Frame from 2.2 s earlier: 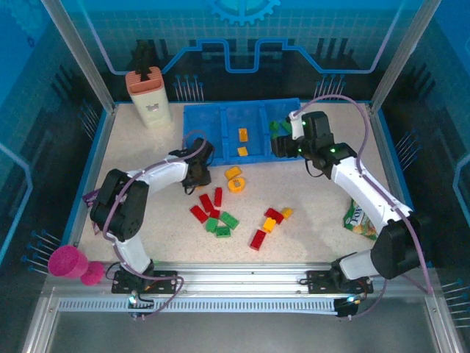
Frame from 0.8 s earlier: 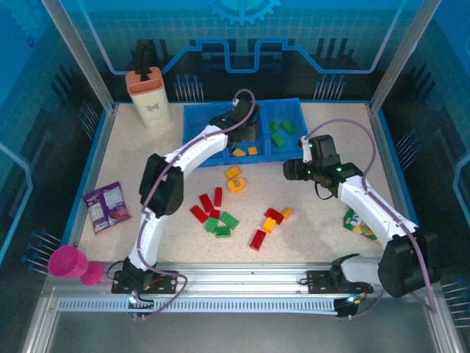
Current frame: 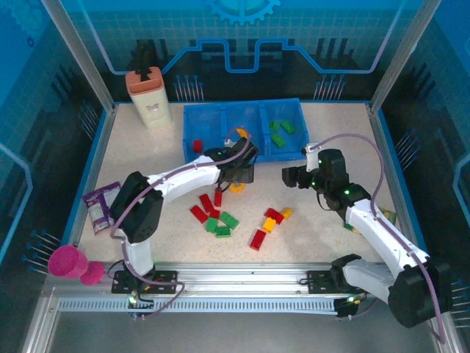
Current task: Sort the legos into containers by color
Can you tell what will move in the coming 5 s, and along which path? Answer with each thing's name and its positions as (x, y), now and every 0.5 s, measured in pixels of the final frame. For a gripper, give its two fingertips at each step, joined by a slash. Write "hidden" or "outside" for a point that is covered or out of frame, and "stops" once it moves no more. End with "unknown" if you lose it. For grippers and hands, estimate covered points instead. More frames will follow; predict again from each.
round yellow piece: (236, 185) (236, 185) (236, 185) (236, 185) (236, 185) hidden hidden hidden (243, 126) stops
robot's left gripper: (226, 173)/(246, 174) (225, 180)/(246, 180) (225, 184)/(245, 184) (227, 187)/(243, 186) (229, 183)/(244, 183) (238, 126)/(253, 125) (236, 116)/(249, 114) (234, 116)/(252, 115) (215, 140)/(235, 148) (221, 169)/(236, 181) (225, 166)/(239, 177)
robot's right gripper: (285, 169)/(306, 165) (276, 172)/(298, 163) (275, 172)/(297, 163) stops

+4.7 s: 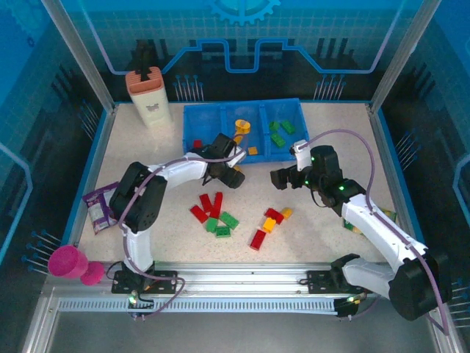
long yellow brick: (233, 173) hidden hidden hidden hidden hidden hidden hidden hidden (253, 142) (253, 142)
robot's left gripper: (223, 168)/(238, 180) (225, 167)/(239, 178) (227, 172)/(240, 182) (233, 178)/(238, 182) (228, 174)/(234, 178) (240, 121)/(248, 123) (242, 112)/(249, 115) (240, 118)/(253, 122) (248, 164)/(262, 172) (255, 214)/(270, 222) (258, 220)/(272, 227)
robot's right gripper: (274, 172)/(297, 162) (273, 173)/(296, 164) (274, 173)/(297, 164) (274, 172)/(298, 163) (275, 171)/(298, 162) (277, 169)/(300, 160) (278, 170)/(302, 161) (278, 170)/(302, 161) (281, 167)/(306, 159) stops

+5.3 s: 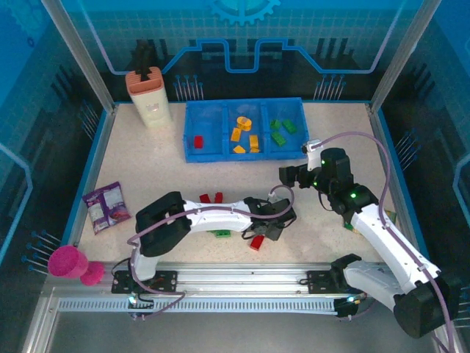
robot's left gripper: (261, 222)/(274, 229) (265, 226)/(272, 230) (244, 178)/(252, 181) (244, 136)/(251, 138) (240, 135)/(247, 136) (238, 137)/(250, 138) (247, 151)/(261, 157) (275, 197)/(286, 209) (284, 202)/(295, 213) (282, 205)/(293, 217) (284, 209)/(290, 216)
robot's right gripper: (283, 168)/(308, 161) (284, 168)/(309, 161) (288, 165)/(313, 160) (292, 164)/(318, 161) (295, 167)/(321, 164) (295, 167)/(321, 164) (297, 163)/(323, 161) (303, 145)/(329, 148) (298, 147)/(322, 150) (295, 150)/(318, 154) (295, 148)/(318, 152)

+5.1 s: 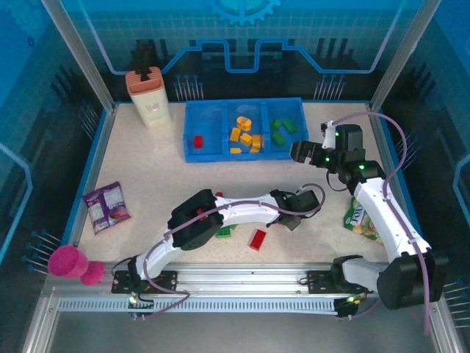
long red brick: hidden hidden hidden (273, 215) (273, 215) (273, 215) (273, 215) (273, 215) hidden (268, 214) (258, 207)
robot's left gripper: (285, 210)/(290, 215) (277, 181)/(282, 186) (251, 130)/(257, 133) (242, 120)/(248, 122) (237, 125)/(251, 131) (260, 181)/(278, 180) (257, 212)/(273, 206) (261, 216)/(275, 208) (267, 219)/(279, 211) (268, 218)/(274, 215) (234, 170)/(241, 169)
robot's right gripper: (295, 148)/(318, 152) (314, 142)/(339, 149) (310, 150)/(333, 157) (309, 151)/(331, 158) (308, 150)/(331, 158) (309, 149)/(331, 156) (309, 143)/(331, 151) (308, 146)/(329, 153) (308, 147)/(330, 154) stops

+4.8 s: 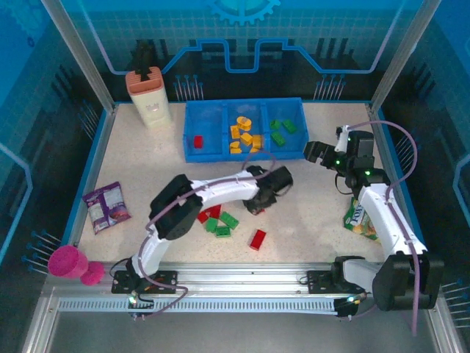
long red brick: (258, 207) hidden hidden (208, 133) stops
robot's left gripper: (254, 205)/(260, 203) (213, 137)/(220, 136) (205, 124)/(211, 123) (204, 121)/(210, 121) (192, 121)/(203, 119) (225, 216)/(238, 220) (242, 231)/(254, 236) (251, 236)/(264, 241) (256, 241)/(260, 242) (231, 177)/(236, 178) (201, 105)/(207, 105)
robot's right gripper: (309, 148)/(331, 154) (306, 151)/(329, 158) (304, 154)/(326, 161) (304, 154)/(326, 161) (302, 155)/(325, 160) (306, 156)/(330, 161) (303, 158)/(328, 162) (302, 160)/(326, 164) (302, 160)/(327, 164) (300, 162)/(324, 164) (271, 177)/(294, 170)

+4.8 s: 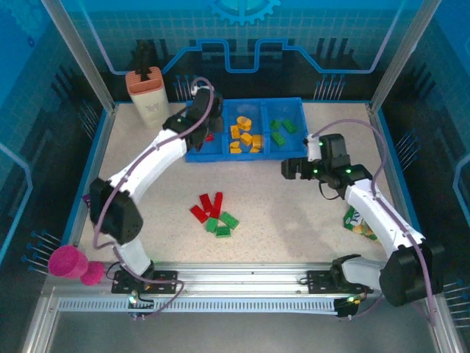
long green brick: (229, 220) (229, 220) (229, 220) (229, 220) (229, 220) (230, 219) hidden hidden (289, 128) (291, 135) (292, 140)
green brick: (222, 232) (222, 232) (222, 232) (222, 232) (226, 242) (231, 256) stops
robot's left gripper: (207, 117)/(213, 117) (203, 113)/(208, 112) (208, 124)/(215, 123) (204, 126)/(218, 124) (202, 101)/(219, 99) (195, 95)/(215, 93) (152, 118)/(180, 117) (139, 133)/(173, 136) (138, 138)/(171, 141) (143, 137)/(176, 141) (138, 132)/(172, 136)
robot's right gripper: (285, 166)/(309, 164) (248, 195)/(269, 182) (226, 209)/(243, 193) (218, 217)/(232, 201) (221, 223)/(232, 210) (226, 219)/(230, 213) (257, 172)/(264, 168) (277, 132)/(283, 130) (283, 124)/(289, 122) (281, 126)/(292, 123) (261, 148)/(281, 142)

